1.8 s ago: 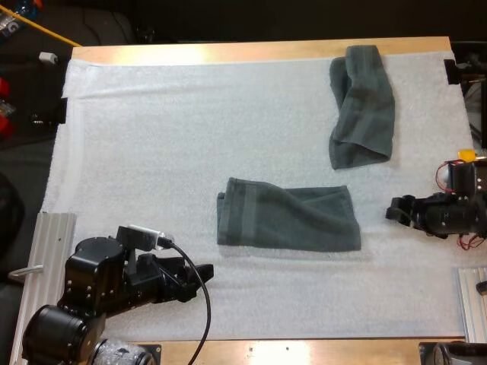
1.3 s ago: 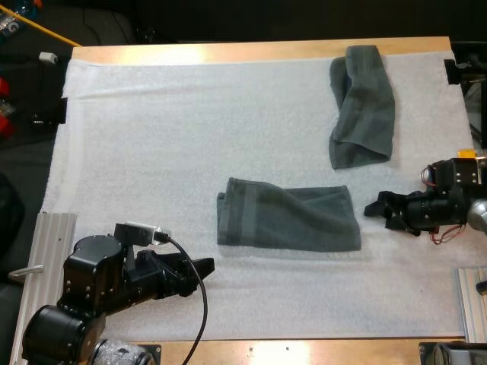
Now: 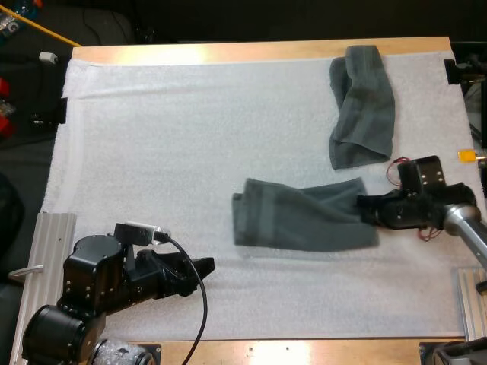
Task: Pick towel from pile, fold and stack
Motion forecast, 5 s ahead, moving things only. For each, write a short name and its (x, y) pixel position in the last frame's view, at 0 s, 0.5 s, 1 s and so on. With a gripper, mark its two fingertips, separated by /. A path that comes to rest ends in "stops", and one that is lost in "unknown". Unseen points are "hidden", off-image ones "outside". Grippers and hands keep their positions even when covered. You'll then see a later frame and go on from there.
robot's right gripper: (367, 213)/(367, 213) (405, 203)/(405, 203) (318, 215)/(319, 215) (297, 208)/(297, 208) (269, 212)/(295, 211) (255, 220)/(276, 212) (273, 217)/(297, 211) (268, 243)/(291, 239) (256, 238)/(278, 238) (271, 218)/(295, 213) (328, 242)/(354, 232)

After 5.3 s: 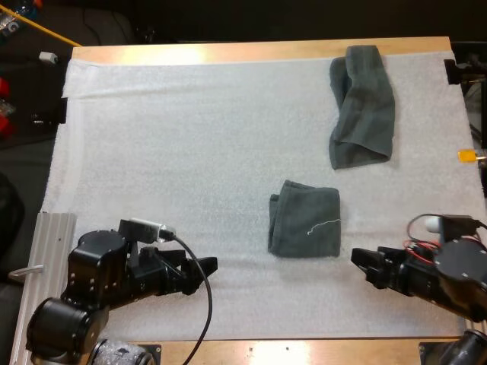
dark gray towel: (304, 221) (304, 221) (304, 221) (305, 220) (306, 220) (307, 220) (300, 219) (249, 215) (175, 217) (158, 217) (142, 217)
robot's left gripper: (193, 255)/(219, 257) (208, 229)/(235, 227) (231, 214)/(255, 208) (246, 223)/(267, 215) (257, 231)/(278, 222) (290, 231)/(313, 221) (304, 228)/(306, 226) (246, 213)/(248, 213) (152, 215)/(155, 214) (118, 210)/(124, 208) (96, 211)/(126, 204)
robot's right gripper: (349, 253)/(375, 242) (363, 244)/(392, 234) (364, 243)/(393, 234) (365, 243)/(393, 234) (365, 243)/(394, 234) (369, 250)/(398, 242) (369, 254)/(398, 245) (369, 254)/(398, 245) (369, 254)/(398, 245) (354, 254)/(379, 242) (352, 254)/(376, 242)

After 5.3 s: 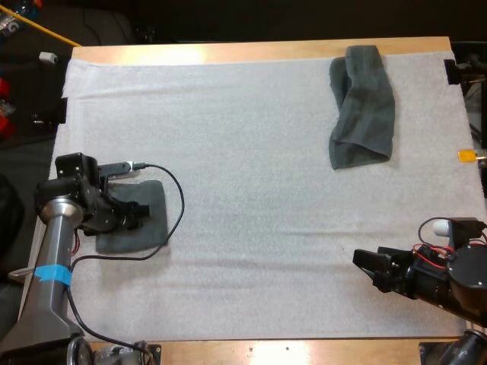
robot's left gripper: (116, 215)/(144, 206) (125, 220)/(151, 211) (127, 194)/(152, 184) (115, 167)/(141, 157) (114, 153)/(145, 146) (136, 173)/(168, 172) (127, 186)/(161, 188) (127, 197)/(161, 199) (122, 243)/(156, 249) (110, 295)/(146, 305) (114, 309)/(149, 319)
robot's right gripper: (352, 254)/(376, 242) (352, 254)/(376, 242) (352, 254)/(376, 242) (352, 254)/(376, 242) (354, 249)/(380, 237) (354, 227)/(383, 217) (406, 205)/(438, 201) (457, 227)/outside (476, 260)/outside outside outside

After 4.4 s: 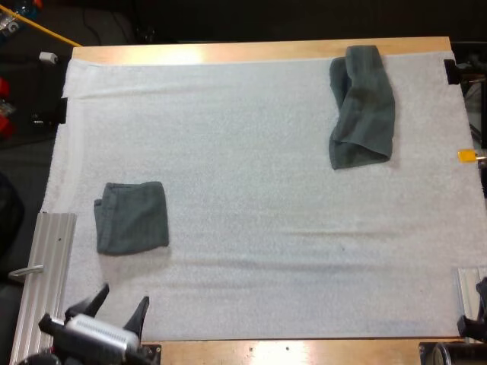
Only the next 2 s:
robot's left gripper: (110, 287)/(146, 297) (115, 310)/(150, 320) (117, 268)/(152, 279) (126, 257)/(160, 267) (126, 257)/(160, 267)
robot's right gripper: outside outside outside (468, 253)/outside (468, 252)/outside

